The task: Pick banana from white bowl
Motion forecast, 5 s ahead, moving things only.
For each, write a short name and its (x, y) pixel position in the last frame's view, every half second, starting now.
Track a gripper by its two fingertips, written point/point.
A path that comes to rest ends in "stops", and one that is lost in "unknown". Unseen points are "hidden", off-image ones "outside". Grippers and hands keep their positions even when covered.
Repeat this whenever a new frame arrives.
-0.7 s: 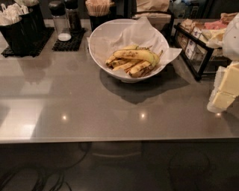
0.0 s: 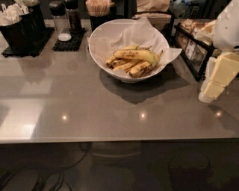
robot gripper: (204, 100)/(195, 37) (186, 89)/(177, 35) (168, 77)/(158, 33) (153, 69)/(143, 32) (144, 68)/(135, 33) (135, 66)/(126, 34) (131, 68)/(125, 37) (133, 70)/(126, 40) (133, 69)/(126, 43) (130, 68)/(124, 44) (127, 66)/(125, 40)

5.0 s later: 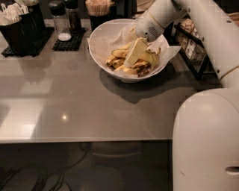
spotted yellow banana: (134, 55) (134, 55) (134, 55) (134, 55) (135, 54) (135, 54) (135, 54) (135, 56) (136, 56) (141, 57) (152, 62)
robot gripper: (127, 66)/(125, 40) (133, 64)/(129, 36) (133, 62)/(131, 36) (131, 62)/(129, 40) (127, 64)/(126, 45) (124, 65)/(124, 47) (123, 66)/(124, 48) (123, 64)/(124, 51) (124, 62)/(125, 51) (128, 62)/(129, 51) (137, 64)/(137, 52)

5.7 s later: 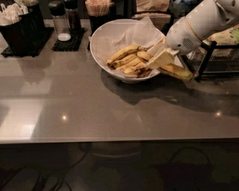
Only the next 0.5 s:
spotted yellow banana: (167, 67) (170, 81)
robot gripper: (149, 67)/(148, 52) (157, 74)/(160, 59)

